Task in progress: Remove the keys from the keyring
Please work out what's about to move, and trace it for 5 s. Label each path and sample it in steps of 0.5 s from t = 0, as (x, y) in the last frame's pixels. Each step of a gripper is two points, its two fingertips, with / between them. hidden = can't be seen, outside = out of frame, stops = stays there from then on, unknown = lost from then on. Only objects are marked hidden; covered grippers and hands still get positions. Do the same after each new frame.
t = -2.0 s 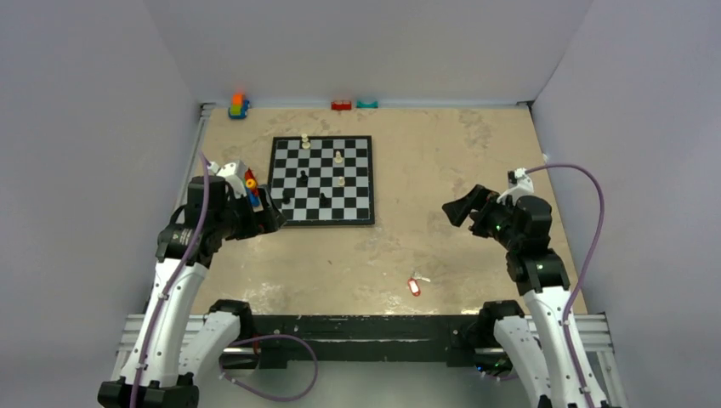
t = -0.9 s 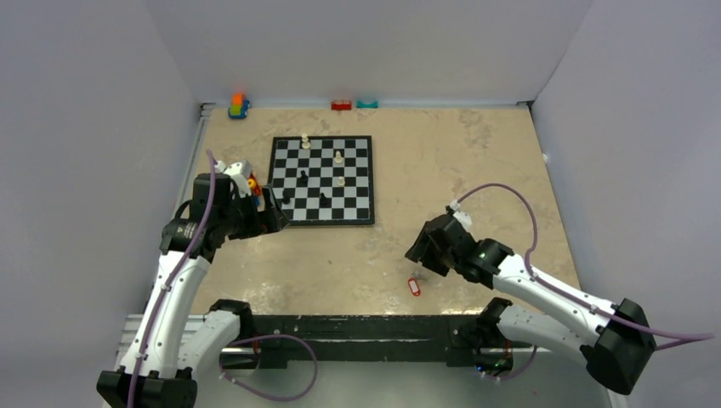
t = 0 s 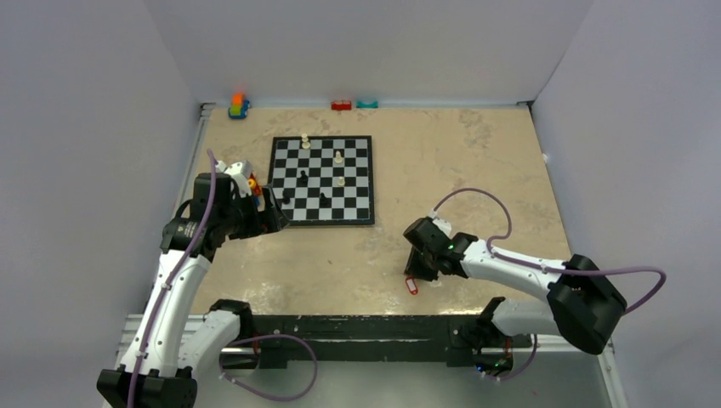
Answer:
keyring with keys and red tag: (413, 283) (411, 282) (410, 283) (387, 266) (365, 251) (363, 216) (360, 180) (362, 159) stops
robot's left gripper: (258, 227)/(288, 222) (258, 227)/(288, 222) (258, 227)/(288, 222) (266, 226)/(294, 223) (285, 220)/(303, 231) (290, 219)/(301, 234) (285, 174)/(294, 178) (300, 144)/(303, 142) (329, 136)/(330, 136) (346, 142)/(347, 143) (358, 145)/(359, 146)
robot's right gripper: (406, 272)/(412, 275) (406, 273)/(409, 274) (408, 274)/(408, 274) (388, 250)/(388, 250) (365, 250)/(365, 250) (356, 238)/(356, 238) (355, 185)/(355, 185) (365, 149)/(365, 149) stops

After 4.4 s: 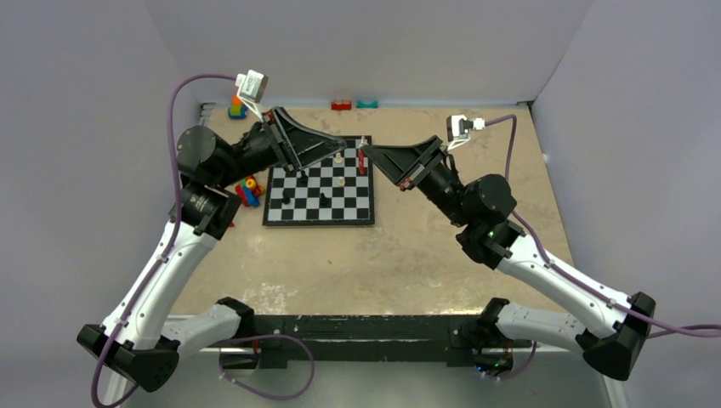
keyring with keys and red tag: (362, 157) (363, 155) (365, 154) (364, 154) (362, 145) (361, 141) (356, 151) (351, 162) (345, 171) (345, 153) (346, 135)
robot's left gripper: (345, 141)/(345, 142) (357, 145)/(358, 146) (360, 144)/(360, 144) (361, 144)/(362, 146) (365, 149)/(363, 155) (367, 150)/(366, 152) (366, 151)/(366, 151) (360, 160)/(360, 160) (347, 174)/(347, 174) (352, 149)/(352, 149) (350, 135)/(350, 135)
robot's right gripper: (364, 147)/(364, 147) (366, 145)/(366, 145) (366, 144)/(366, 144) (367, 142)/(367, 142) (367, 141)/(367, 141) (368, 140)/(368, 140) (367, 143)/(367, 143) (373, 154)/(376, 150) (375, 159)/(372, 147) (384, 159)/(378, 138) (364, 137)/(364, 124)

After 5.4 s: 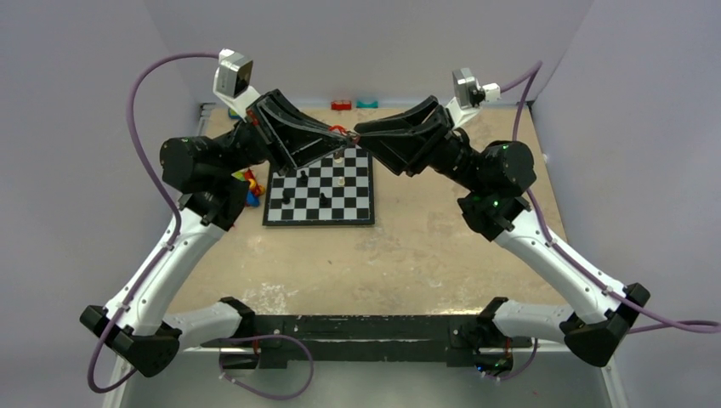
keyring with keys and red tag: (344, 135) (340, 134) (340, 132) (340, 133) (340, 132) (341, 134) (356, 143) (357, 152) (356, 151) (359, 142) (363, 132)
robot's left gripper: (349, 136)/(349, 136) (346, 131)/(346, 131) (348, 129)/(348, 129) (348, 130)/(348, 130) (348, 130)/(348, 130) (349, 133)/(349, 133) (338, 150)/(341, 183) (337, 143)/(343, 178) (350, 131)/(353, 157) (359, 112)/(364, 136) (367, 97)/(374, 111)
robot's right gripper: (355, 136)/(355, 126) (355, 143)/(354, 133) (355, 142)/(354, 130) (353, 136)/(352, 127) (351, 134)/(351, 130) (350, 132)/(350, 132) (369, 141)/(369, 140) (363, 144)/(363, 144) (362, 147)/(362, 147) (366, 120)/(366, 120) (370, 117)/(370, 117)

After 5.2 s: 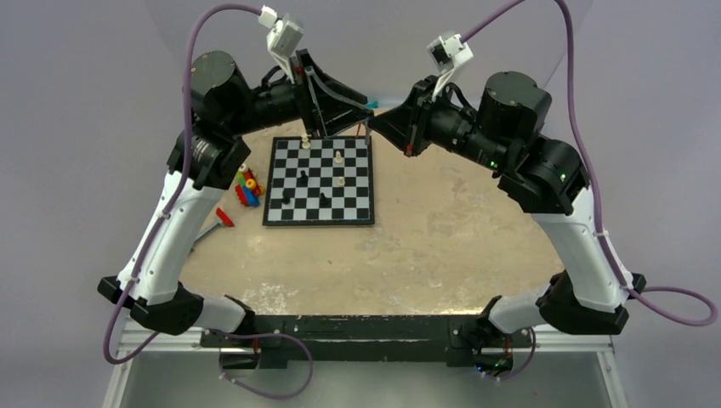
keyring with keys and red tag: (364, 128) (366, 131) (366, 132) (371, 126) (374, 123) (370, 126) (365, 128) (364, 137) (359, 175) (351, 200) (350, 202)
robot's left gripper: (368, 99)/(373, 110) (368, 107)/(373, 118) (370, 113)/(372, 125) (371, 112)/(372, 121) (373, 110)/(374, 117) (373, 111)/(374, 117) (372, 112)/(372, 112) (365, 110)/(368, 130) (343, 154)/(345, 169) (345, 182)/(342, 199) (347, 186)/(345, 198)
robot's right gripper: (371, 119)/(371, 119) (374, 119)/(375, 119) (377, 121)/(377, 121) (380, 119)/(380, 119) (378, 118)/(378, 118) (377, 119)/(377, 119) (377, 121)/(377, 121) (374, 123)/(374, 123) (373, 187)/(373, 186) (359, 193)/(359, 193) (352, 194)/(352, 194)

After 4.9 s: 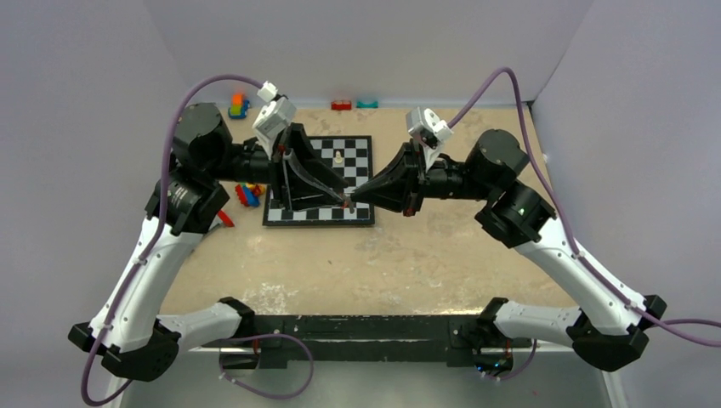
keyring with keys and red tag: (349, 203) (353, 201) (351, 195) (351, 189) (353, 183) (351, 182) (350, 179) (350, 177) (351, 178) (352, 177) (353, 170)
robot's left gripper: (347, 184)/(345, 199) (348, 189)/(347, 198) (346, 181)/(346, 195) (335, 161)/(336, 173) (349, 160)/(348, 173) (347, 165)/(344, 184) (347, 167)/(344, 181) (347, 167)/(345, 176) (347, 165)/(346, 173) (346, 164)/(346, 170) (346, 166)/(346, 166)
robot's right gripper: (352, 194)/(352, 194) (361, 194)/(361, 194) (363, 188)/(363, 188) (364, 181)/(364, 181) (361, 178)/(361, 178) (361, 175)/(361, 175) (361, 173)/(361, 172) (355, 169)/(355, 169) stops

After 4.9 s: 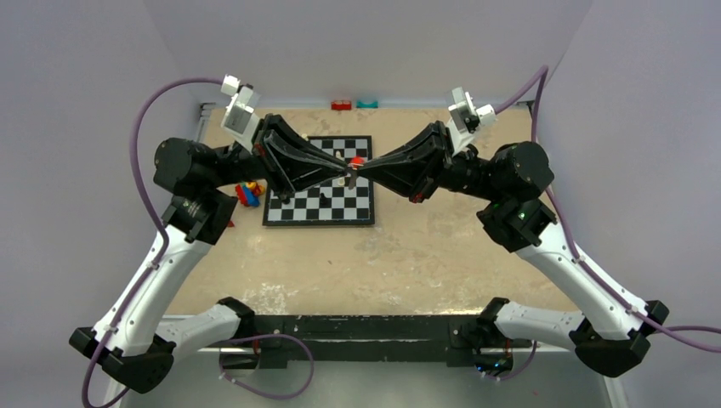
robot's left gripper: (346, 165)/(346, 167) (346, 167)/(346, 167) (342, 163)/(342, 163) (339, 167)/(339, 167) (338, 169)/(338, 169) (347, 175)/(347, 175) (329, 162)/(340, 183) (326, 158)/(332, 188) (344, 154)/(345, 186) (349, 152)/(350, 176) (350, 152)/(351, 170)

